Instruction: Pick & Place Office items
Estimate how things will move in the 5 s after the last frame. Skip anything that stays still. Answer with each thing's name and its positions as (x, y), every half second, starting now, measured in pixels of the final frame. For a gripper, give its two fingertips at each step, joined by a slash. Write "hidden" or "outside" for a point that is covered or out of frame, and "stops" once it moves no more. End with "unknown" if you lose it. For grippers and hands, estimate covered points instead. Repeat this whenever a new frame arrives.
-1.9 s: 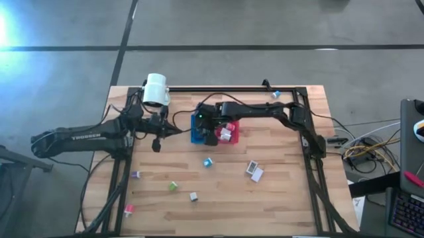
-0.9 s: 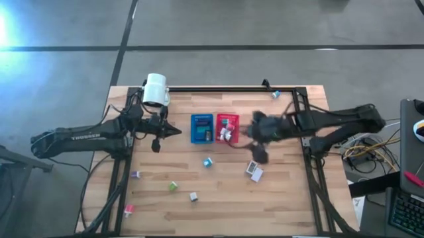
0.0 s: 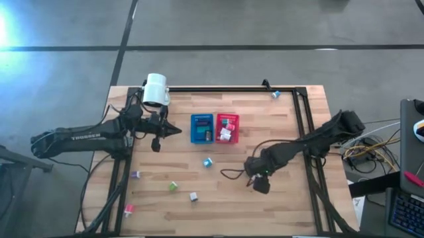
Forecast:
small white box: (257, 175) (257, 174) (257, 174) (256, 168) (256, 155) (249, 139) (214, 130) (204, 129) (201, 129) stops
robot's right gripper: (258, 182)/(260, 172) (256, 182)/(261, 168) (258, 180)/(261, 169) (256, 178)/(258, 166) (255, 164)/(255, 151) (252, 150)/(254, 139) (213, 134)/(214, 123) (202, 131)/(204, 118) (218, 119)/(222, 104) (262, 97)/(273, 91) (268, 98)/(280, 91)

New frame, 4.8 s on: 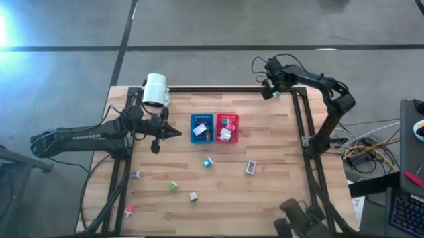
light blue stamp: (276, 95) (275, 95) (268, 98) (234, 110) hidden (233, 136) stops
robot's left gripper: (182, 134)/(182, 134) (182, 135)/(181, 135) (181, 135)/(181, 135) (182, 134)/(182, 135) (182, 134)/(182, 134) (181, 136)/(181, 136) (180, 132)/(180, 133) (166, 144)/(166, 144) (167, 166)/(170, 173) (171, 177)/(174, 187) (173, 179)/(176, 188)
robot's right gripper: (269, 95)/(281, 89) (268, 100)/(276, 95) (265, 97)/(271, 93) (233, 114)/(237, 107) (224, 130)/(227, 121) (225, 124)/(229, 109) (255, 127)/(257, 118) (259, 122)/(259, 122) (258, 127)/(258, 126) stops

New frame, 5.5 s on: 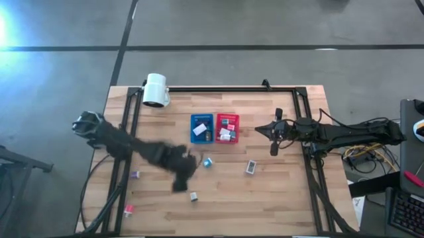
teal stamp: (208, 163) (208, 163) (208, 163) (208, 163) (208, 163) hidden hidden hidden hidden hidden (223, 136)
robot's left gripper: (190, 166)/(190, 172) (222, 125)/(222, 130) (225, 122)/(224, 137) (182, 130)/(182, 138) (179, 158)/(179, 158) (177, 159)/(177, 159) (177, 158)/(177, 159) (177, 158)/(177, 159) (178, 155)/(178, 155) (174, 147)/(174, 149) (147, 164)/(150, 173)
robot's right gripper: (255, 129)/(255, 129) (253, 130)/(253, 130) (251, 135)/(251, 135) (235, 144)/(235, 144) (221, 167)/(219, 164) (211, 166)/(205, 157) (211, 168)/(206, 161) (214, 162)/(211, 157) (230, 132)/(230, 127) (226, 134)/(226, 120) (239, 133)/(240, 120)

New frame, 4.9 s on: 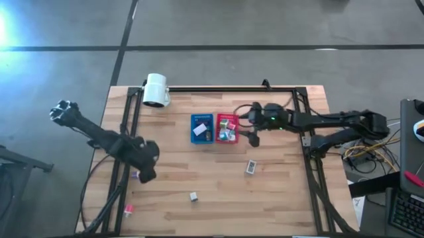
purple stamp: (135, 175) hidden hidden hidden hidden hidden (225, 133) stops
robot's left gripper: (151, 159)/(153, 166) (135, 170)/(139, 182) (134, 172)/(137, 184) (136, 173)/(138, 178) (174, 147)/(176, 152) (221, 124)/(221, 129) (223, 117)/(223, 132) (180, 139)/(182, 147) (173, 152)/(174, 152) stops
robot's right gripper: (236, 133)/(237, 120) (246, 131)/(247, 120) (245, 130)/(246, 119) (245, 130)/(246, 120) (245, 129)/(246, 119) (245, 130)/(245, 120) (245, 132)/(246, 121) (240, 145)/(238, 134) (216, 182)/(209, 175) (209, 193)/(197, 189) (203, 196)/(191, 194)

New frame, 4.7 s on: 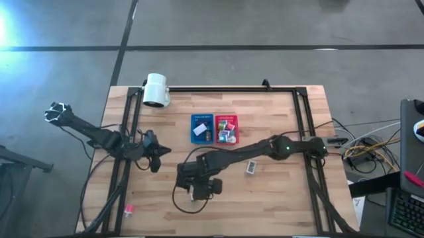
gray stamp: (193, 197) (193, 197) (191, 197) (189, 197) hidden hidden hidden hidden (217, 126) (221, 125) (226, 123)
robot's left gripper: (171, 150)/(171, 150) (171, 150)/(171, 150) (172, 155)/(172, 155) (179, 175)/(179, 177) (190, 187)/(182, 197) (192, 194)/(182, 200) (191, 196)/(186, 199) (198, 185)/(193, 188) (219, 131)/(218, 137) (229, 121)/(229, 126) (227, 121)/(227, 127)
robot's right gripper: (201, 196)/(190, 194) (203, 202)/(193, 200) (191, 184)/(188, 182) (207, 133)/(207, 133) (236, 128)/(236, 128) (238, 132)/(238, 132) (239, 134)/(239, 134) (240, 132)/(240, 132) (243, 137)/(243, 137) stops

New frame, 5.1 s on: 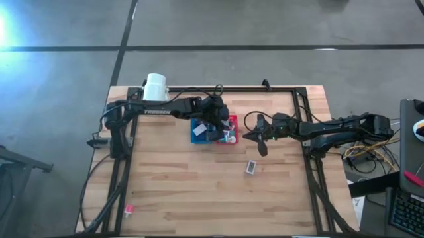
pink stamp: (129, 210) (129, 210) (129, 210) (129, 210) (129, 210) hidden hidden hidden (193, 143) (216, 119) (229, 126)
robot's left gripper: (227, 120)/(227, 127) (183, 136)/(185, 152) (146, 189)/(152, 202) (131, 206)/(135, 223) (129, 197)/(130, 214) (138, 197)/(139, 215) (142, 195)/(143, 210) (144, 195)/(144, 206) (172, 170)/(173, 180) (215, 115)/(217, 124) (226, 122)/(226, 135)

